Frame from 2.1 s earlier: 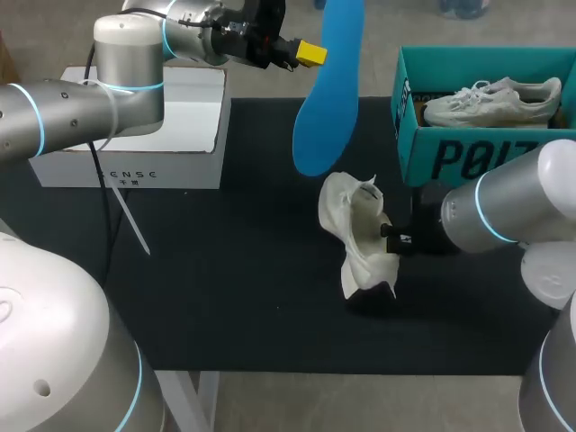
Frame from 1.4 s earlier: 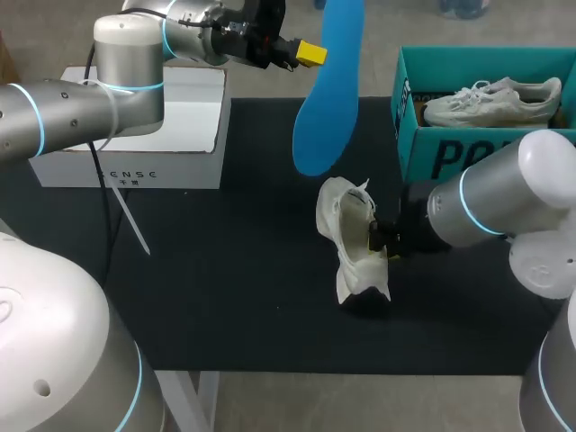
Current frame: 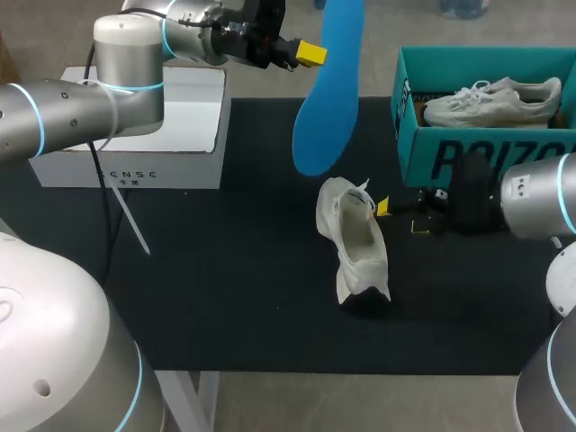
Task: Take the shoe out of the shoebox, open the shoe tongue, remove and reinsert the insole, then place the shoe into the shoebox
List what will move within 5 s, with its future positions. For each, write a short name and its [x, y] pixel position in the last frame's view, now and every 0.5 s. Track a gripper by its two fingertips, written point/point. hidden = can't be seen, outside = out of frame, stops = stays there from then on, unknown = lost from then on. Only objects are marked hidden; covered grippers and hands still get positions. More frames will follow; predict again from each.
blue and black insole: [333, 86] [333, 86] [333, 86] [333, 86] [333, 86] [333, 86] [333, 86] [331, 86] [314, 92] [277, 129] [273, 141]
left gripper: [326, 58]/[324, 61] [326, 58]/[324, 61] [326, 58]/[324, 61] [326, 58]/[324, 61] [326, 58]/[324, 61] [326, 58]/[324, 61] [326, 58]/[324, 61] [323, 57]/[321, 60] [302, 64]/[301, 66] [257, 113]/[259, 111] [253, 135]/[255, 132]
right gripper: [377, 210]/[411, 229] [392, 198]/[407, 222] [392, 162]/[396, 195] [378, 143]/[378, 183] [362, 129]/[359, 175] stops

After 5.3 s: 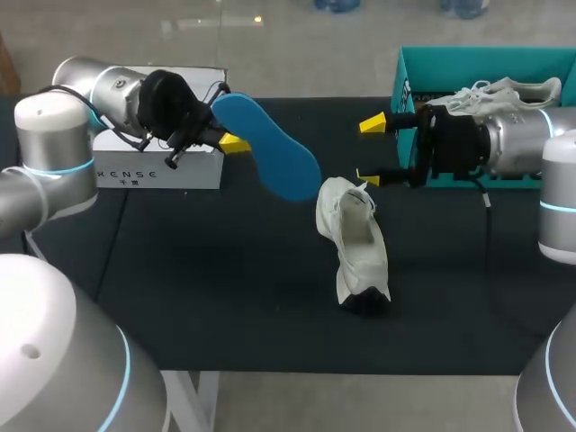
blue and black insole: [271, 149] [273, 152] [274, 164] [271, 174] [282, 192] [305, 191] [332, 184] [344, 180] [348, 175] [350, 180] [349, 186]
left gripper: [250, 148]/[252, 144] [252, 152]/[254, 148] [253, 164]/[254, 158] [252, 172]/[255, 168] [263, 191]/[267, 187] [287, 190]/[292, 187] [314, 184]/[319, 181] [327, 183]/[331, 179] [330, 185]/[335, 180] [309, 188]/[324, 167] [280, 169]/[316, 136]
right gripper: [360, 128]/[357, 174] [360, 128]/[357, 174] [360, 128]/[357, 174] [360, 128]/[357, 174] [360, 128]/[357, 174] [360, 128]/[357, 174] [360, 128]/[357, 174] [359, 135]/[357, 168] [358, 145]/[358, 159] stops

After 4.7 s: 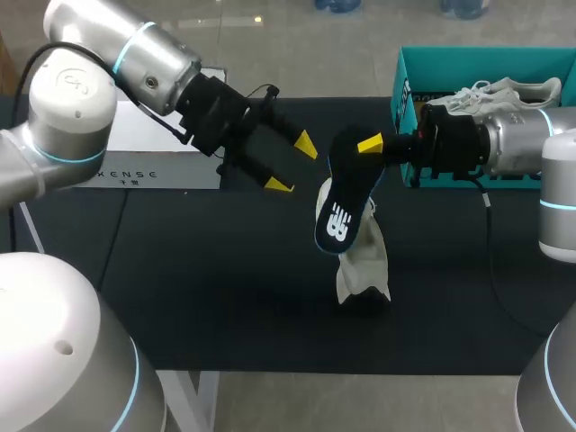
left gripper: [293, 189]/[316, 158] [271, 156]/[317, 122] [269, 148]/[323, 126] [283, 145]/[341, 130] [305, 138]/[370, 129] [314, 111]/[381, 107] [312, 95]/[379, 93] [309, 93]/[377, 90] [291, 118]/[348, 100] [269, 149]/[314, 114] [264, 165]/[294, 119]

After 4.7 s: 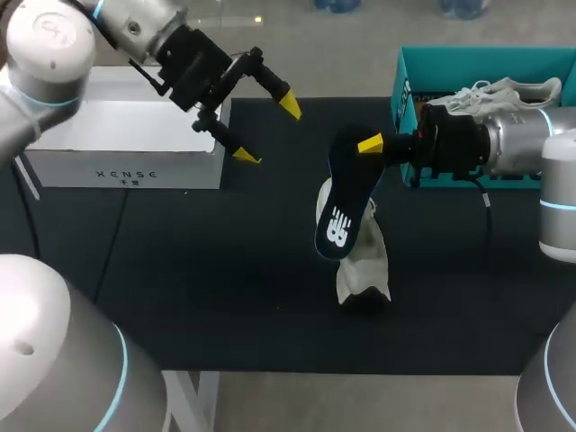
blue and black insole: [349, 189] [349, 189] [349, 189] [349, 189] [348, 189] [345, 188] [342, 187] [328, 194] [318, 199] [314, 201] [311, 203]
left gripper: [260, 162]/[300, 119] [267, 167]/[290, 119] [284, 182]/[295, 134] [314, 202]/[324, 157] [331, 201]/[340, 161] [332, 193]/[339, 168] [333, 184]/[337, 174] [320, 187]/[323, 181] [311, 191]/[314, 185] [306, 193]/[309, 187] [302, 195]/[305, 189]
right gripper: [358, 149]/[358, 155] [358, 149]/[358, 155] [358, 149]/[358, 155] [358, 149]/[358, 155] [362, 147]/[363, 156] [372, 143]/[373, 160] [382, 139]/[384, 164] [411, 150]/[418, 177] [417, 149]/[429, 173] [422, 166]/[442, 180] [428, 189]/[457, 192]

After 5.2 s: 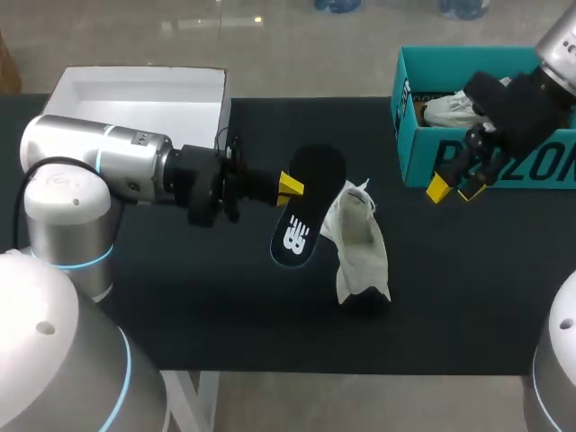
blue and black insole: [310, 204] [311, 206] [310, 208] [308, 210] [303, 211] [305, 214] [309, 212] [309, 212] [306, 225] [300, 255] [314, 271]
left gripper: [301, 196]/[303, 190] [302, 198]/[305, 192] [303, 200]/[305, 193] [301, 201]/[303, 195] [296, 203]/[299, 196] [297, 206]/[301, 200] [301, 204]/[303, 199] [301, 204]/[303, 199] [299, 216]/[302, 211] [295, 246]/[300, 240] [309, 262]/[314, 257]
right gripper: [431, 198]/[463, 196] [440, 230]/[479, 215] [452, 246]/[494, 224] [470, 238]/[508, 219] [486, 223]/[511, 199] [486, 219]/[517, 204] [485, 216]/[516, 201] stops

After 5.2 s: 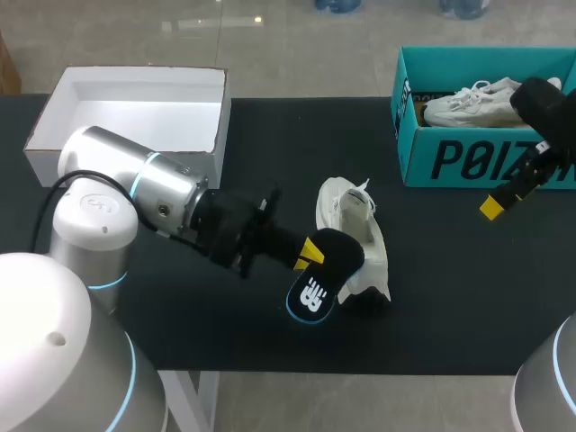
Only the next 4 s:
blue and black insole: [325, 273] [337, 275] [344, 276] [351, 277] [359, 265] [363, 256] [366, 252] stops
left gripper: [320, 266]/[324, 260] [329, 267]/[335, 262] [336, 269]/[340, 264] [342, 271]/[345, 266] [349, 259]/[354, 254] [355, 251]/[359, 246] [358, 251]/[363, 243] [359, 256]/[366, 242] [359, 259]/[367, 241]

